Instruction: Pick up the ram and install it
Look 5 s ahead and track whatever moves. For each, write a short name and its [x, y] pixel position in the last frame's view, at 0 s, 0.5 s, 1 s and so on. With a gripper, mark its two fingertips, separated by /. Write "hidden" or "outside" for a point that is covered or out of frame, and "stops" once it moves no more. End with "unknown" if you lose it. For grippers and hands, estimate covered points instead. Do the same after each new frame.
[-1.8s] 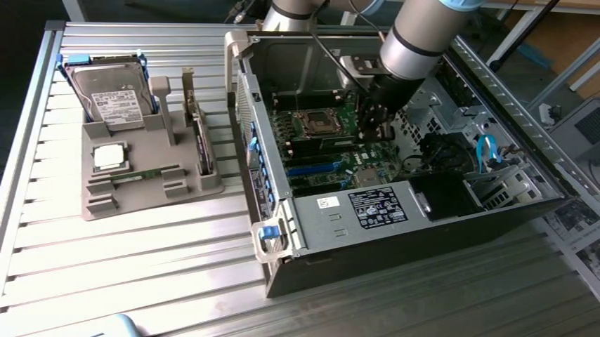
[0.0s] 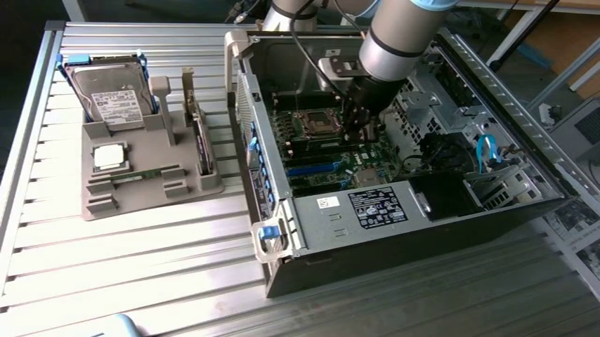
RAM stick: [341, 142] [340, 142] [337, 142] [333, 143] [330, 143] stops
gripper: [344, 140]/[345, 142] [343, 141]/[343, 142] [341, 141]/[341, 143] [336, 141]/[337, 143] stops

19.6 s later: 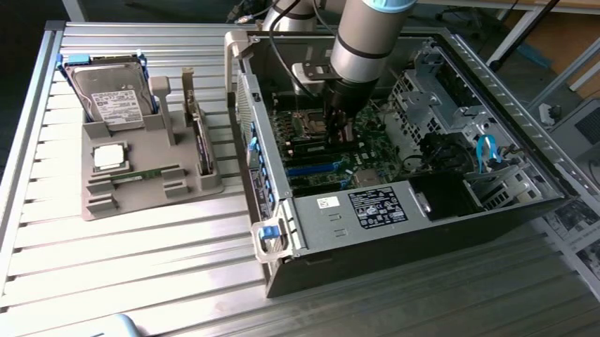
gripper: [327, 144]/[327, 146] [327, 143]/[328, 147] [326, 141]/[328, 149] [326, 141]/[328, 149] [327, 138]/[329, 146] [328, 135]/[331, 143] [328, 134]/[331, 142] [330, 136]/[330, 137] [333, 129]/[333, 129] [334, 126]/[334, 126] [335, 124]/[335, 124]

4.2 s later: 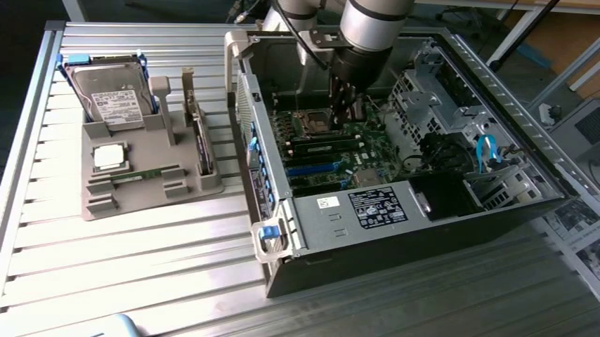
gripper: [333, 127]/[333, 127] [334, 125]/[334, 125] [336, 123]/[336, 124] [340, 123]/[340, 123] [345, 122]/[345, 122] [349, 122]/[349, 122] [353, 121]/[353, 122] [357, 121]/[357, 121] [361, 121]/[361, 121] [365, 120]/[365, 121] [369, 120]/[369, 120]

